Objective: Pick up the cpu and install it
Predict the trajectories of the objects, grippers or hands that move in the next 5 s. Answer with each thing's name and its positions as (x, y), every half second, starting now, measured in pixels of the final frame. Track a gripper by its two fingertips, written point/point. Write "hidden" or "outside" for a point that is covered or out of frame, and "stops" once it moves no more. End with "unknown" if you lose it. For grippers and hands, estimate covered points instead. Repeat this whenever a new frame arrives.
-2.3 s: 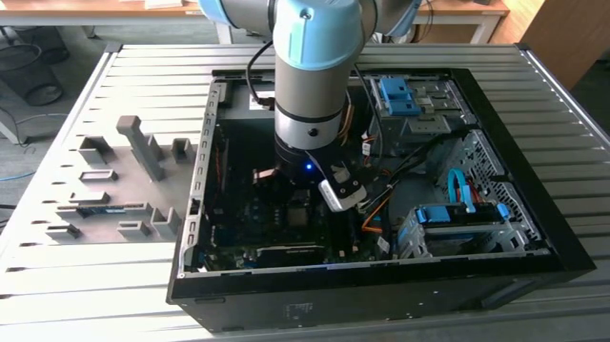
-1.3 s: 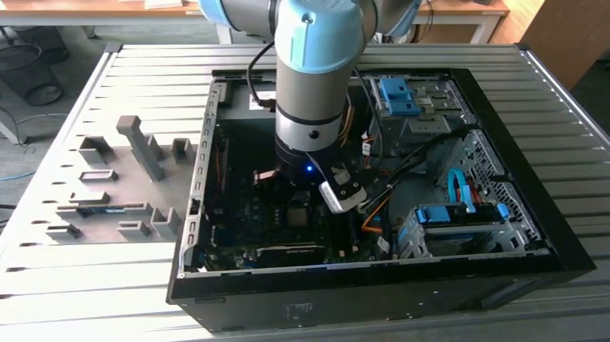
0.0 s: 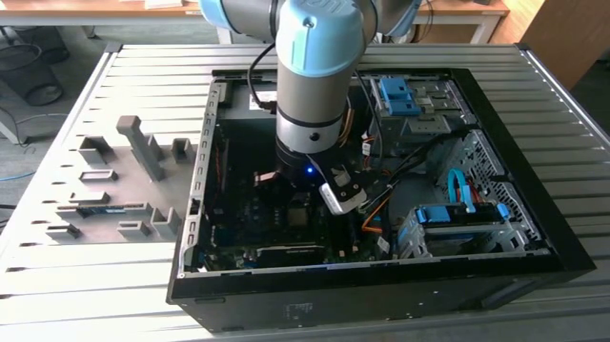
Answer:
gripper: (311, 215)/(285, 217) (311, 215)/(285, 217) (311, 214)/(285, 216) (311, 210)/(285, 212) (308, 207)/(288, 209) (301, 206)/(295, 207) (298, 206)/(298, 206) (300, 208)/(300, 208) stops

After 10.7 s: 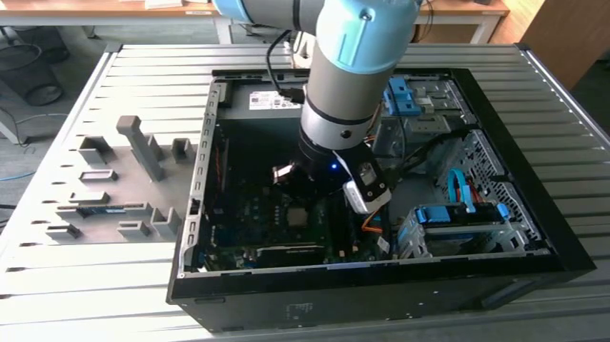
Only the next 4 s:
gripper: (309, 207)/(309, 207) (309, 199)/(309, 199) (310, 192)/(309, 192) (310, 183)/(310, 183) (310, 181)/(310, 181) (313, 181)/(313, 181) (319, 182)/(319, 182) stops

